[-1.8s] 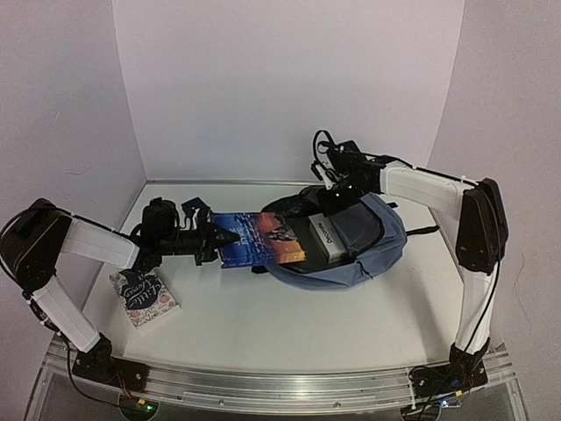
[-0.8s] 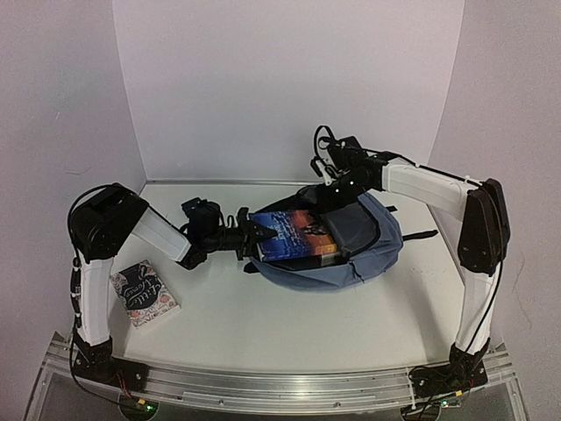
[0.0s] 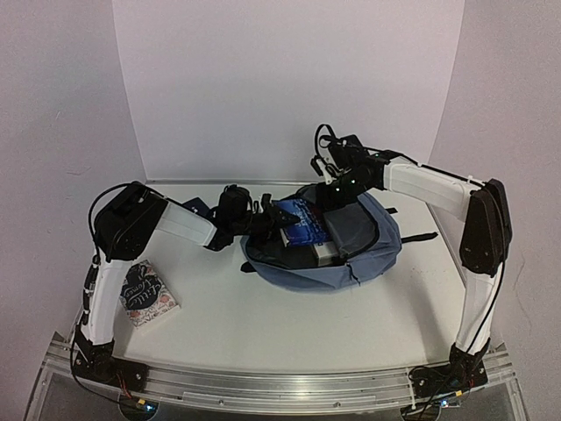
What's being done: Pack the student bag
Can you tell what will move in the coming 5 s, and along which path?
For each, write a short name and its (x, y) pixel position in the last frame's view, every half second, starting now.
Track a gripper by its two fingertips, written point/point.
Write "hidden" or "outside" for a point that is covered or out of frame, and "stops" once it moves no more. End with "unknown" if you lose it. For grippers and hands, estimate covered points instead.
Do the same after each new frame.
blue and orange book: (312, 222) (302, 231) (310, 230) (316, 230) (320, 229) (327, 229) (332, 230) (332, 230) (331, 230) (335, 230) (340, 230)
robot's left gripper: (295, 227)/(298, 219) (279, 241)/(289, 226) (292, 231)/(295, 226) (289, 247)/(300, 234) (283, 248)/(291, 240) (303, 236)/(308, 231) (295, 240)/(309, 230) (305, 231)/(313, 226) (293, 233)/(307, 225) (298, 232)/(307, 227) (306, 230)/(314, 226)
robot's right gripper: (317, 206)/(317, 206) (316, 206)/(316, 206) (315, 207)/(315, 207) (315, 208)/(315, 208) (314, 210)/(314, 210) (314, 212)/(314, 212) (320, 208)/(320, 208) (319, 211)/(319, 211) (321, 211)/(321, 211) (321, 212)/(321, 212) (326, 215)/(326, 215)

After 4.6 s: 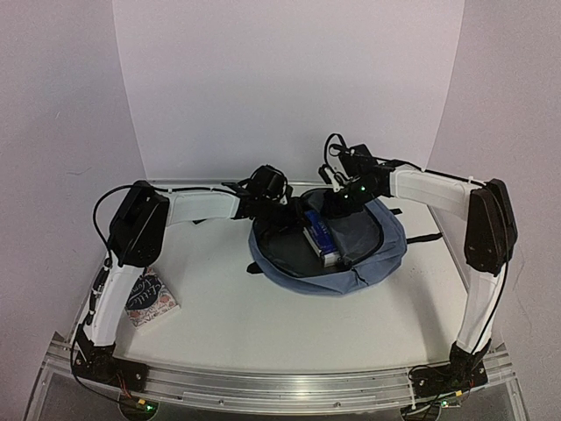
floral Little Women book: (145, 295) (145, 295) (145, 295) (145, 295) (145, 295) (145, 295) (147, 293) (153, 288) (171, 275) (215, 260) (233, 259)
robot's left gripper: (303, 230)/(310, 226) (306, 230)/(314, 225) (306, 229)/(314, 225) (295, 235)/(311, 227) (222, 229)/(251, 213) (157, 269)/(186, 248) (124, 296)/(147, 269) (121, 314)/(142, 288) (148, 284)/(174, 267) (205, 263)/(229, 255) (208, 267)/(231, 257)
robot's right gripper: (323, 214)/(323, 214) (326, 215)/(326, 215) (326, 214)/(326, 214) (328, 215)/(328, 215) (321, 220)/(338, 217) (317, 222)/(341, 218) (317, 222)/(341, 218) (315, 223)/(341, 218) (312, 222)/(335, 217) (278, 235)/(299, 227) (244, 265)/(263, 263)

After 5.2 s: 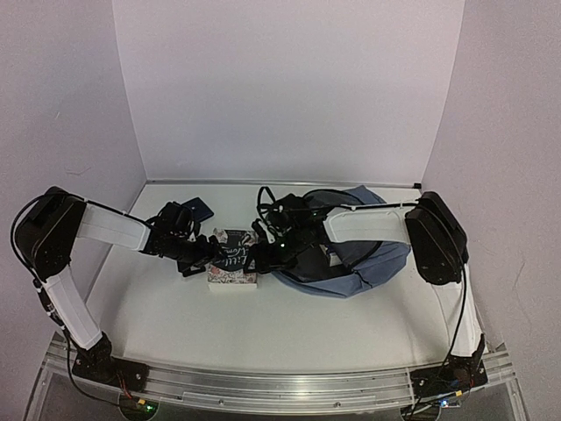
floral Little Women book: (233, 259) (235, 257) (236, 256) (236, 254) (232, 250) (229, 221) (239, 220) (248, 210) (275, 182) (271, 173) (265, 169)
robot's left gripper: (204, 269)/(226, 256) (210, 265)/(223, 256) (221, 253)/(226, 249) (225, 259)/(232, 253) (218, 251)/(221, 249) (213, 223)/(214, 222) (225, 223)/(226, 222) (227, 219)/(229, 215) (207, 211)/(216, 192) (228, 206)/(231, 187) (238, 191)/(237, 175)
robot's right gripper: (246, 270)/(266, 269) (247, 272)/(260, 271) (251, 271)/(261, 271) (251, 271)/(261, 271) (238, 264)/(260, 263) (258, 208)/(277, 213) (254, 212)/(265, 220) (260, 207)/(262, 209) (291, 170)/(293, 174) (291, 144)/(292, 149) (281, 156)/(281, 162)

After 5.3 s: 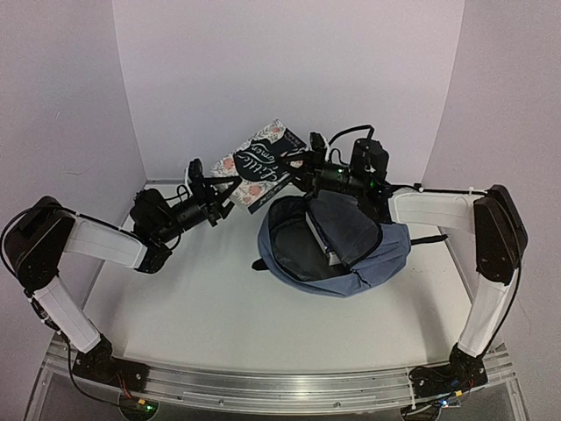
floral Little Women book: (260, 166) (255, 181) (243, 196) (231, 218) (231, 218) (246, 228) (265, 225) (282, 230) (295, 232) (308, 230) (317, 231)
blue backpack: (334, 243) (334, 243) (334, 243) (334, 243) (334, 243) (335, 241) (333, 238) (330, 237) (328, 237) (325, 237) (324, 238)
robot's left gripper: (242, 187)/(240, 179) (243, 193)/(242, 188) (218, 208)/(219, 204) (211, 226)/(214, 222) (211, 226)/(214, 222) (221, 236)/(224, 232) (242, 229)/(244, 225) (257, 236)/(259, 232) (276, 236)/(277, 232) (289, 234)/(290, 230) (298, 236)/(304, 227)
robot's right gripper: (277, 162)/(278, 168) (278, 167)/(279, 180) (301, 188)/(316, 191) (314, 228)/(327, 220) (325, 238)/(332, 231) (329, 228)/(329, 228) (330, 211)/(330, 211) (329, 211)/(329, 211) (327, 212)/(327, 212) (327, 210)/(327, 210) (328, 214)/(328, 214)

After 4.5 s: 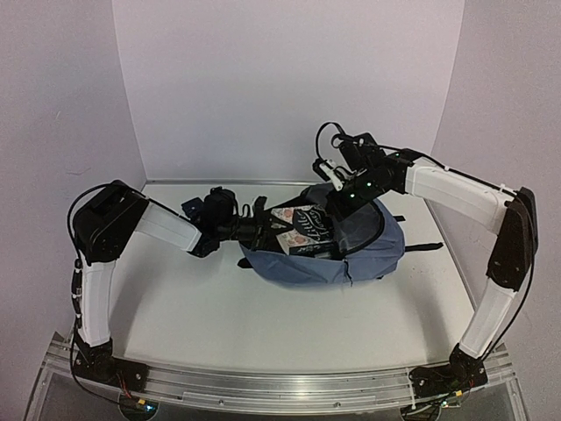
floral Little Women book: (309, 230) (317, 232) (317, 232) (319, 232) (334, 229) (336, 230) (339, 233) (342, 235) (342, 235) (342, 235) hidden
blue backpack: (325, 237) (323, 239) (323, 240) (323, 240) (323, 240) (325, 241) (332, 243) stops
robot's left gripper: (290, 233)/(292, 228) (295, 239)/(302, 229) (277, 240)/(286, 230) (292, 235)/(293, 233) (310, 225)/(313, 222) (279, 226)/(295, 214) (247, 234)/(268, 222) (251, 244)/(271, 233) stops
robot's right gripper: (327, 210)/(327, 210) (328, 214)/(328, 214) (328, 215)/(328, 215) (326, 219)/(326, 219) (325, 221)/(325, 221) (333, 222)/(333, 222) (352, 215)/(353, 215) (343, 200)/(362, 195) (370, 208)/(385, 209) (369, 215)/(369, 215) (321, 248)/(324, 247)

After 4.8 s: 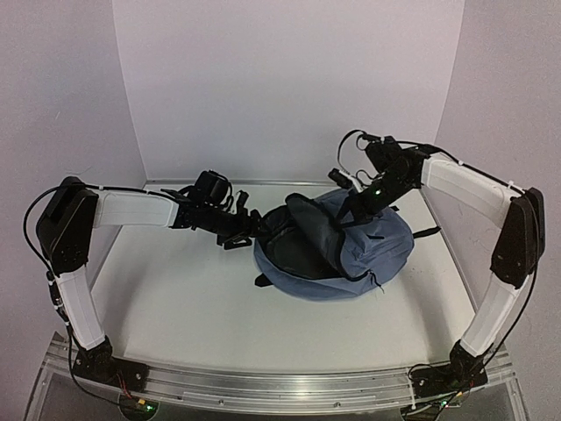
blue backpack: (334, 246) (334, 246) (336, 246) (340, 256) stops
robot's left gripper: (251, 243)/(270, 233) (249, 248)/(263, 241) (263, 253)/(263, 253) (268, 282)/(280, 282) (276, 209)/(295, 217) (290, 211)/(304, 220) (296, 218)/(305, 224) (299, 220)/(308, 225) (304, 220)/(311, 224) (305, 224)/(307, 225) (295, 224)/(295, 224)
robot's right gripper: (335, 227)/(335, 227) (324, 242)/(336, 236) (353, 217)/(368, 212) (348, 214)/(364, 209) (345, 212)/(362, 207) (351, 204)/(369, 201) (350, 206)/(368, 203) stops

